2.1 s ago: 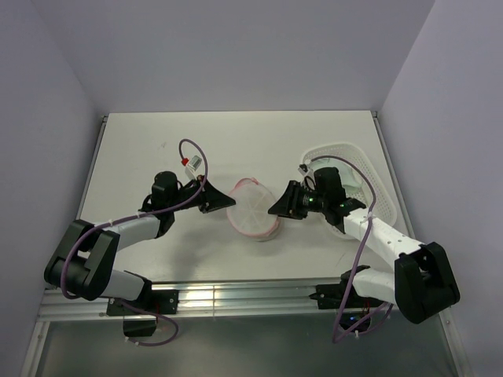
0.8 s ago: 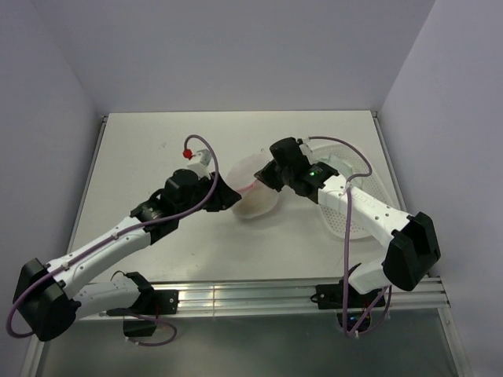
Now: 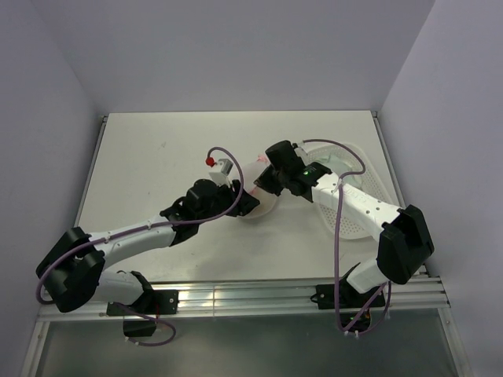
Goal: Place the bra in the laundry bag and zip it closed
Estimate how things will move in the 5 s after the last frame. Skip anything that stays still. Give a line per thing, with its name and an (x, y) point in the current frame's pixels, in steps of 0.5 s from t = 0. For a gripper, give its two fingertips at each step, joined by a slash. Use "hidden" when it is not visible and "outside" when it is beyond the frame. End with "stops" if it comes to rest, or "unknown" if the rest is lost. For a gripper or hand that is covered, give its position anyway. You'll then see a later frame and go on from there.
robot's left gripper: (250, 200)/(259, 201) (252, 198)/(261, 199) (254, 194)/(262, 196) (254, 191)/(262, 194) (252, 187)/(260, 189) (254, 186)/(256, 187) (255, 186)/(255, 186) (253, 185)/(258, 186) (250, 182)/(254, 182) (249, 183)/(253, 184) (248, 186)/(252, 187)

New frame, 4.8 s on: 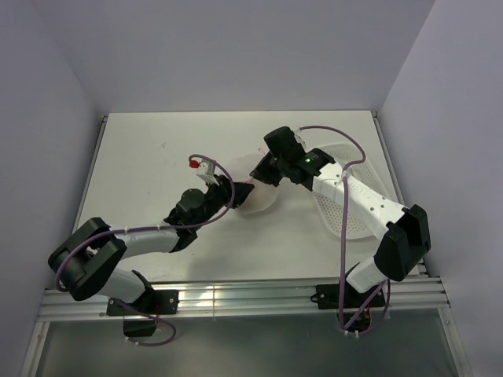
white mesh laundry bag with pink zipper: (251, 184) (251, 185) (251, 185) (250, 185) (248, 185) (249, 186) (253, 188) (255, 184) (256, 179) (242, 177) (234, 188)
robot's left gripper: (249, 184)/(253, 184) (249, 186)/(253, 187) (248, 185)/(254, 187) (248, 183)/(256, 185) (249, 184)/(254, 185) (251, 186)/(251, 186) (252, 189)/(252, 189) (252, 192)/(252, 192) (250, 194)/(250, 194) (235, 194)/(235, 194) (223, 195)/(223, 195)
robot's right gripper: (252, 175)/(252, 175) (252, 176)/(252, 176) (252, 176)/(252, 176) (250, 176)/(250, 176) (249, 178)/(249, 178) (249, 178)/(249, 178) (252, 178)/(252, 178) (253, 176)/(253, 176) (258, 171)/(258, 171) (255, 161)/(255, 161) (234, 157)/(237, 158)

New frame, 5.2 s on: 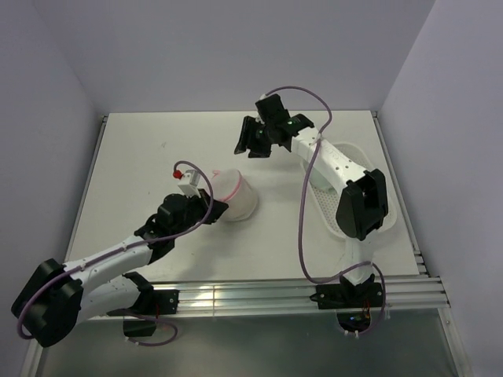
white mesh laundry bag with pink zipper: (233, 195) (234, 194) (237, 196) (237, 196) (237, 196) (237, 196) (237, 196) (237, 196) (236, 193) (228, 186) (216, 183)
robot's left gripper: (227, 204)/(227, 204) (234, 206)/(234, 206) (243, 208)/(243, 208) (243, 208)/(243, 208) (243, 208)/(243, 208) (243, 208)/(243, 208) (243, 207)/(243, 207) (244, 208)/(244, 208) (236, 210)/(236, 210) (211, 204)/(211, 204) (227, 208)/(227, 208)
robot's right gripper: (235, 152)/(248, 156) (245, 180)/(258, 185) (238, 192)/(249, 198) (237, 192)/(245, 197) (238, 195)/(246, 200) (242, 195)/(251, 201) (242, 199)/(251, 206) (241, 199)/(247, 204) (244, 195)/(244, 195) (241, 174)/(241, 174) (226, 152)/(235, 155)

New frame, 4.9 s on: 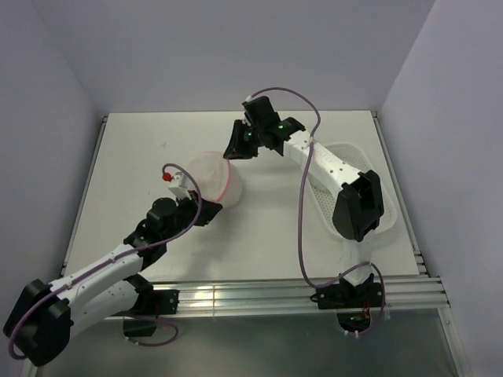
white mesh laundry bag with pink zipper: (215, 180) (220, 195) (222, 196) (222, 197) (221, 195) (218, 187) (209, 180) (210, 194) (213, 199) (215, 201) (214, 203)
robot's left gripper: (221, 205)/(221, 205) (233, 209)/(233, 209) (235, 207)/(235, 207) (236, 207)/(236, 207) (231, 207)/(231, 207) (208, 205)/(208, 205) (203, 200)/(203, 200) (210, 204)/(210, 204) (218, 200)/(218, 200) (225, 202)/(225, 202) (224, 202)/(224, 202)
robot's right gripper: (225, 156)/(229, 157) (246, 172)/(258, 175) (237, 197)/(247, 203) (231, 196)/(237, 201) (233, 198)/(233, 198) (242, 181)/(242, 181) (230, 161)/(230, 161) (235, 155)/(246, 159) (229, 194)/(238, 200) (221, 190)/(230, 198) (222, 193)/(230, 200)

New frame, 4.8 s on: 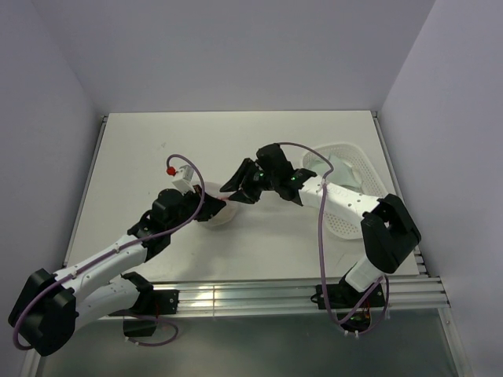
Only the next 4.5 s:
white mesh laundry bag with pink zipper: (215, 203) (214, 202) (213, 203) (211, 204) (211, 205) (215, 200) (221, 192) (223, 193) stops
robot's left gripper: (225, 202)/(225, 202) (223, 202)/(223, 202) (225, 203)/(225, 203) (221, 208)/(221, 208) (219, 208)/(219, 208) (211, 210)/(212, 209) (207, 211)/(211, 210) (196, 195)/(212, 191) (179, 177)/(202, 170) (167, 178)/(193, 171)
robot's right gripper: (221, 190)/(229, 198) (222, 196)/(230, 204) (222, 197)/(225, 201) (222, 199)/(222, 199) (223, 200)/(223, 200) (236, 190)/(236, 190) (237, 191)/(237, 191) (232, 169)/(249, 182) (264, 155)/(285, 164) (287, 159)/(309, 167)

